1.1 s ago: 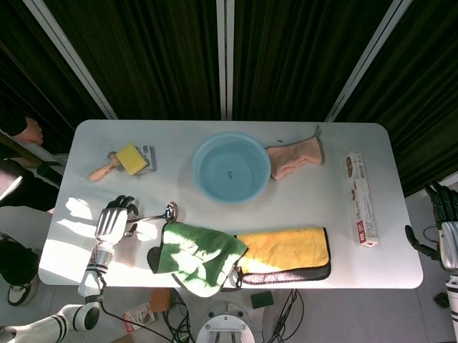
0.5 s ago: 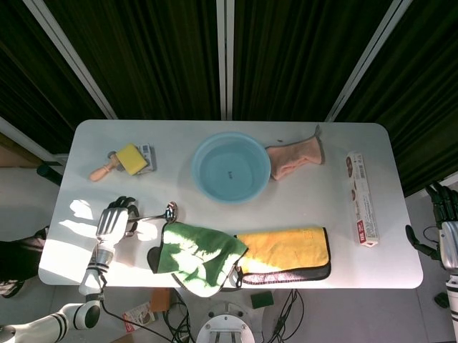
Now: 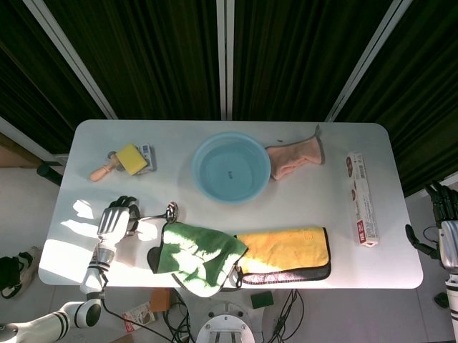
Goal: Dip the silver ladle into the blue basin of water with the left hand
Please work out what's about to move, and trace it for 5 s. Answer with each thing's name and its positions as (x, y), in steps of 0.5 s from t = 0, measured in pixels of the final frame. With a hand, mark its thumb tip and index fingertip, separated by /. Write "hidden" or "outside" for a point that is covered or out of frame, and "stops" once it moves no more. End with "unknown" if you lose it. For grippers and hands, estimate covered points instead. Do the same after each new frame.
silver ladle: (146, 216) (150, 215) (150, 213) (148, 200) (164, 179) (197, 166) (205, 163) (203, 160) (203, 163) (203, 166) (203, 169)
left robot hand: (137, 221)/(139, 216) (140, 219)/(140, 213) (137, 215)/(139, 210) (135, 204)/(136, 199) (149, 182)/(150, 176) (182, 169)/(184, 164) (192, 164)/(194, 158) (194, 161)/(197, 153) (197, 163)/(202, 153) (197, 166)/(202, 157) (194, 169)/(198, 159)
right robot hand: (408, 226)/(427, 186) (408, 225)/(427, 186) (406, 226)/(426, 186) (406, 226)/(426, 186) (408, 225)/(428, 185) (413, 223)/(435, 184) (416, 222)/(438, 183) stops

